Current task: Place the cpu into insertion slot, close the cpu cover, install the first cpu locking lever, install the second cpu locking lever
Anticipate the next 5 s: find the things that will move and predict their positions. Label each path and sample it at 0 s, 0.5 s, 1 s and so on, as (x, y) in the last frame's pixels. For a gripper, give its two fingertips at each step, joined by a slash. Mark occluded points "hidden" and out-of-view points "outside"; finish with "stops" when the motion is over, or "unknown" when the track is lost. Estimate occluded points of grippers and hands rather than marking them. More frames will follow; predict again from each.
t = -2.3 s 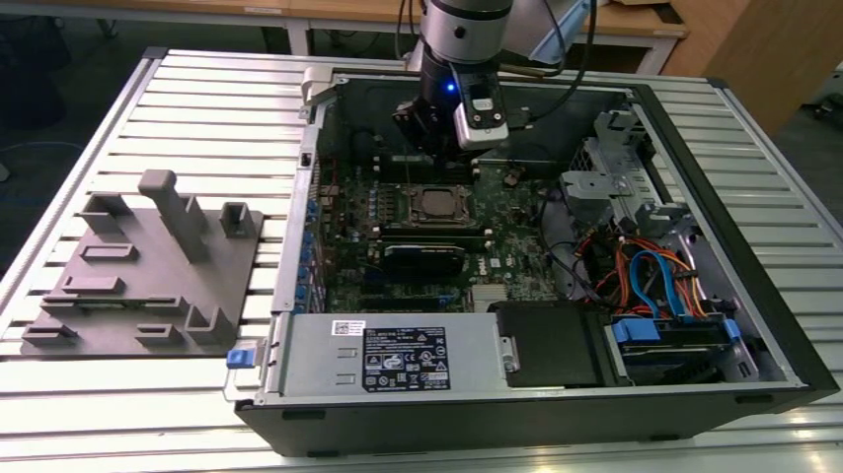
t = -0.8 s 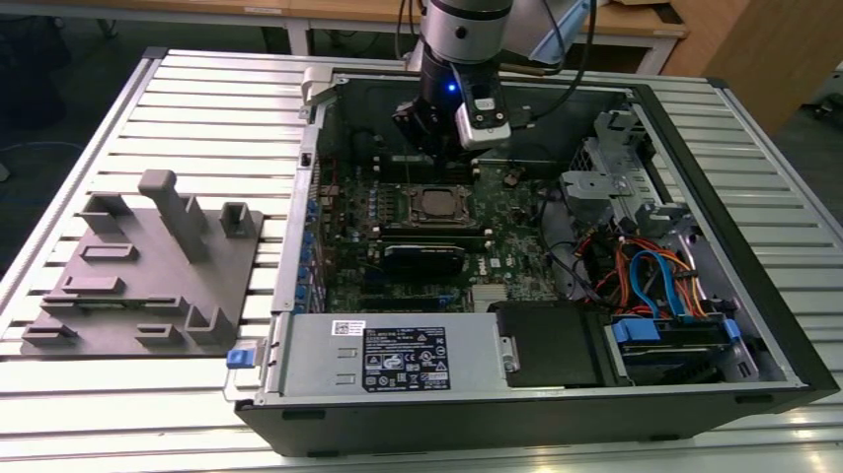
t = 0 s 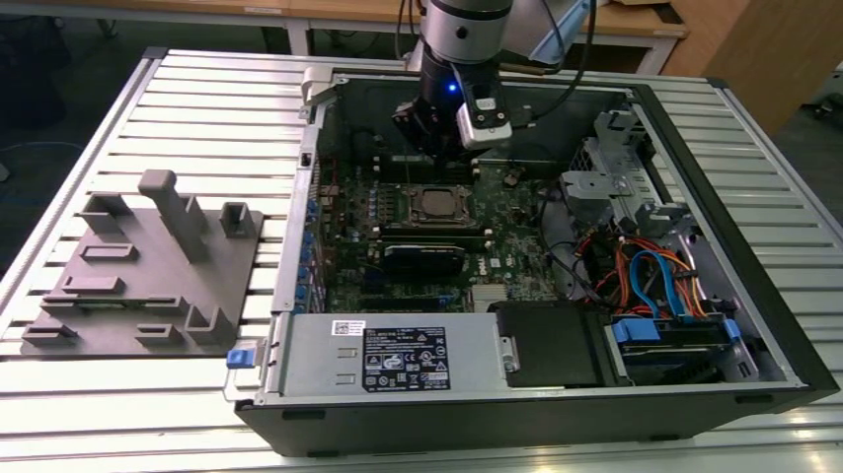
gripper: (437, 187)/(437, 187) (437, 187)/(437, 187) (437, 187)/(437, 187) (437, 187)/(437, 187) (437, 188)/(437, 188) (437, 188)/(437, 188) (435, 188)/(435, 188) (433, 188)/(433, 188) (433, 188)/(433, 188) (429, 188)/(429, 188) (418, 188)/(418, 188)

